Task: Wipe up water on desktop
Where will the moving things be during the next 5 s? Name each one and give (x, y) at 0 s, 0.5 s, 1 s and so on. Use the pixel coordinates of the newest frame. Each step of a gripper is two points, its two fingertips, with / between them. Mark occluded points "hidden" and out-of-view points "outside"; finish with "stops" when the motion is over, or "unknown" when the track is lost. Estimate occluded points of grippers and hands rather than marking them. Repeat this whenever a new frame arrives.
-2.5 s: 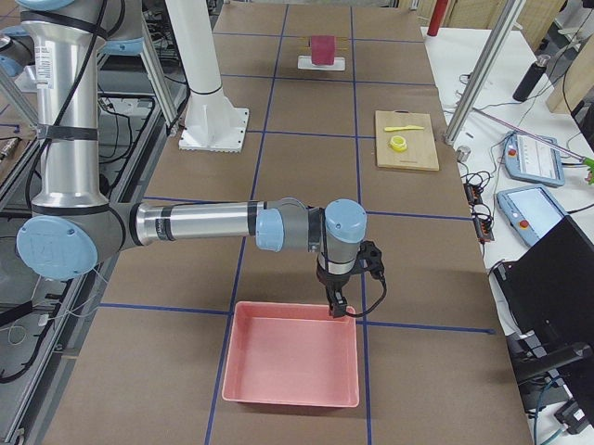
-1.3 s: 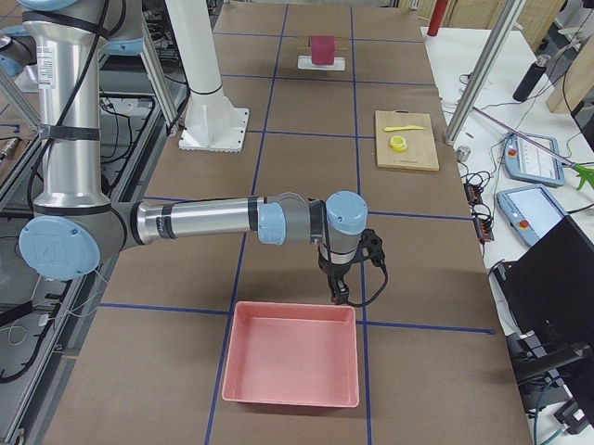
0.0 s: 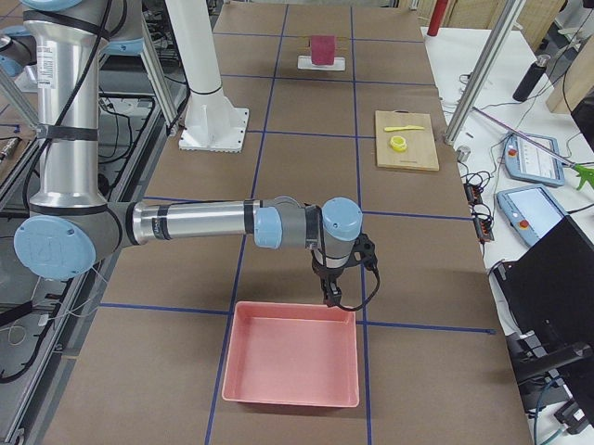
robot's left gripper: outside/(334, 0) outside/(335, 1) outside/(336, 1) outside/(337, 4) (332, 17)/(333, 22) (326, 29)/(326, 34) (326, 34)/(326, 39) (326, 37)/(326, 41) (326, 40)/(326, 41) (326, 40)/(326, 40) (326, 36)/(326, 36)

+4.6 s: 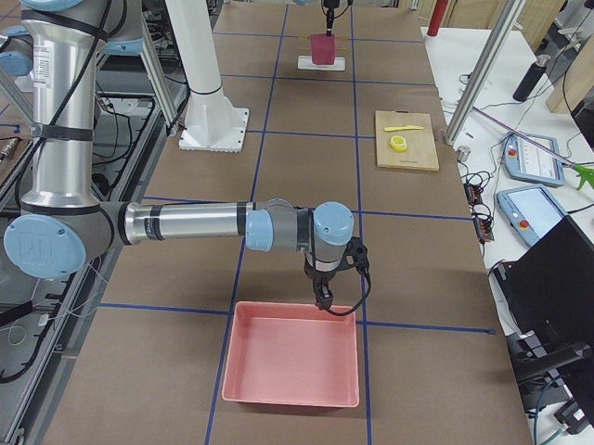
pink cloth: (323, 49) (328, 56) (333, 63) (338, 70) (340, 84) (342, 98) (343, 105) (343, 104) (343, 103) (341, 106) (339, 108)
robot's left gripper: (326, 39)/(326, 39) (327, 35)/(327, 35) (340, 39)/(340, 39) (344, 56)/(344, 56) (348, 79)/(348, 79) (348, 89)/(348, 89) (349, 90)/(349, 90) (348, 88)/(349, 88) (348, 86)/(348, 86) (348, 86)/(348, 86) (349, 83)/(353, 83)
robot's right gripper: (311, 273)/(319, 303) (315, 261)/(325, 291) (321, 224)/(332, 252) (327, 169)/(342, 192) (328, 123)/(343, 142) (329, 94)/(344, 110) (325, 88)/(341, 103) (324, 89)/(339, 104) (324, 92)/(334, 103) (328, 97)/(329, 98) (327, 98)/(328, 99)

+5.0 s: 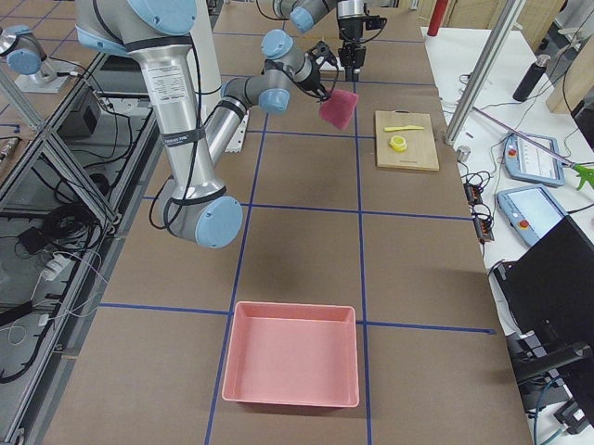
pink cloth: (339, 108) (337, 137) (331, 160) (318, 174) (306, 188) (300, 176) (297, 163) (299, 187) (300, 204) (299, 188) (298, 173)
robot's left gripper: (350, 82)/(354, 83) (353, 54)/(365, 53) (356, 29)/(365, 27) (353, 23)/(359, 24) (355, 18)/(360, 20) (355, 16)/(360, 18) (352, 13)/(354, 16) outside/(351, 6) outside stops
robot's right gripper: (327, 98)/(328, 99) (321, 108)/(322, 109) (326, 169)/(327, 170) (316, 208)/(316, 209) (301, 186)/(301, 187) (288, 159)/(289, 160) (293, 149)/(293, 150) (295, 183)/(296, 184) (292, 196)/(292, 197) (292, 173)/(292, 174) (290, 148)/(291, 149)

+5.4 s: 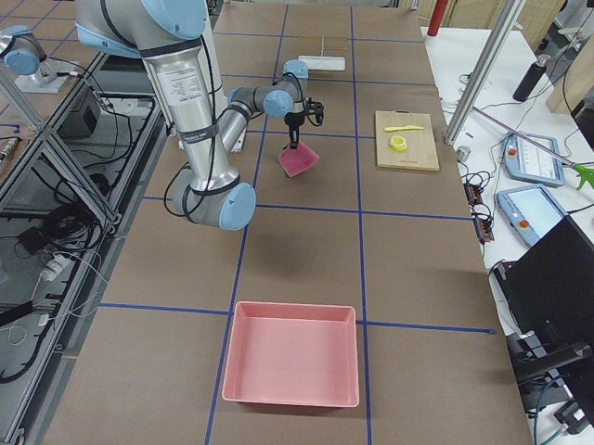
pink cloth: (298, 159) (302, 195) (305, 230) (302, 269) (291, 313) (286, 333) (283, 349) (282, 360) stops
robot's right gripper: (293, 149)/(293, 150) (293, 177)/(293, 177) (297, 208)/(298, 209) (295, 259)/(295, 260) (280, 305)/(280, 307) (272, 322)/(272, 324) (274, 339)/(274, 341) (275, 336)/(275, 351) (285, 308)/(288, 343) (292, 299)/(296, 334) (292, 300)/(296, 335)

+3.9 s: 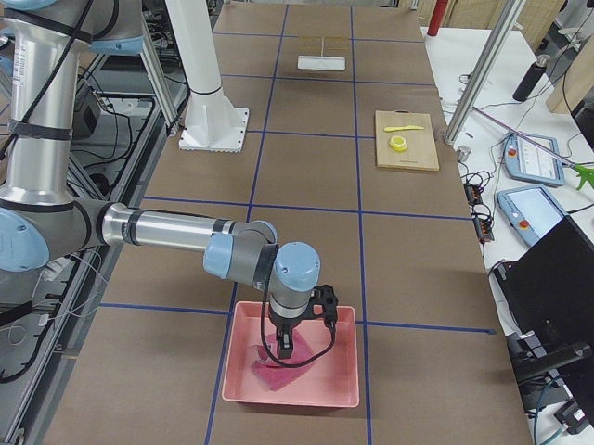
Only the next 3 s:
robot's right gripper: (282, 313)/(284, 347) (292, 299)/(296, 334) stops

